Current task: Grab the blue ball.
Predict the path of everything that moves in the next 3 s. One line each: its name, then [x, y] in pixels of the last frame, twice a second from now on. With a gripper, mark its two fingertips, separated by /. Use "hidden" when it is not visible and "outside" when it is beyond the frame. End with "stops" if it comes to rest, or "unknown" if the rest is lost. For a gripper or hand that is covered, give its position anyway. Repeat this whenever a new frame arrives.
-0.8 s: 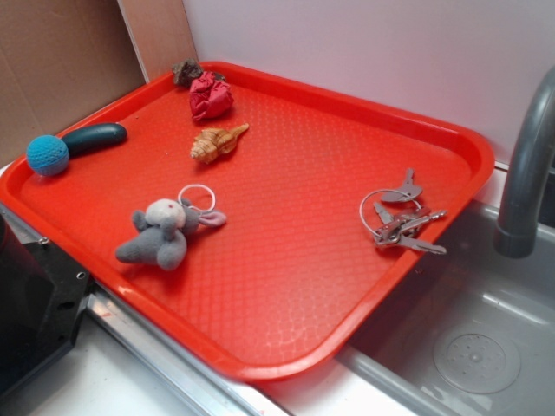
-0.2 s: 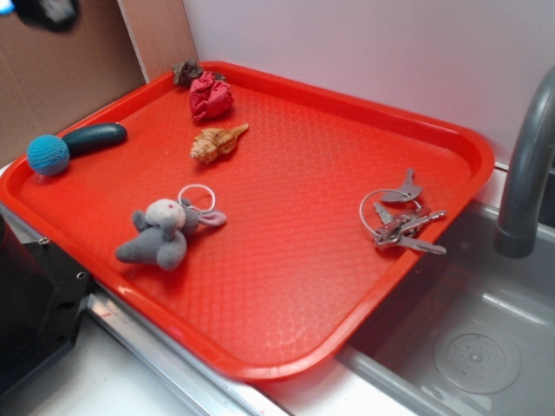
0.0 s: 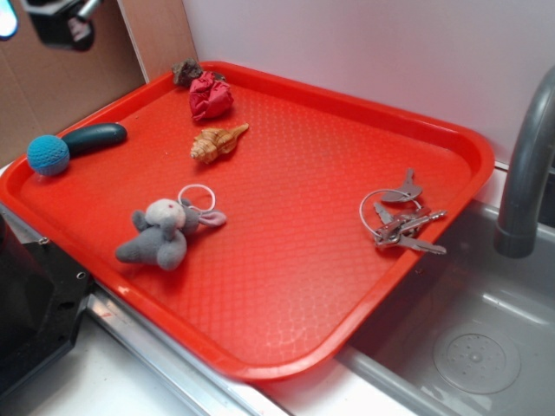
blue crocheted ball: [48, 155] [48, 155] [48, 155] [50, 152] [62, 133] [74, 115] [121, 31]
robot's right gripper: [11, 40]/[74, 49] [0, 91]/[70, 82] [12, 121]/[77, 113] [5, 147]/[69, 141] [21, 161]/[76, 158] [42, 151]/[78, 153] [125, 41]/[149, 40]

